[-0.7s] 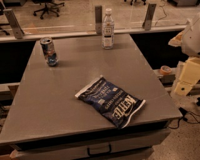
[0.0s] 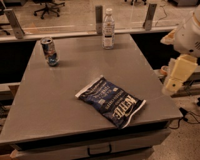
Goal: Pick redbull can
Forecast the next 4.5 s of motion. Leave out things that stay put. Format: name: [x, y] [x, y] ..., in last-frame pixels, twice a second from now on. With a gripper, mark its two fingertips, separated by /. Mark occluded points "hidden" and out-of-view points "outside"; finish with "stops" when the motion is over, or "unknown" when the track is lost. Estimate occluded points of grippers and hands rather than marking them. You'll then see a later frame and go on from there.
robot gripper: [167, 93]/[161, 41] [124, 84]/[121, 34] [101, 79]/[102, 33] [88, 78]/[92, 35] [75, 76]/[82, 37] [63, 71]/[75, 38] [51, 67]/[67, 39] [44, 62]/[60, 41] [43, 58]/[54, 45] [43, 55]/[51, 47]

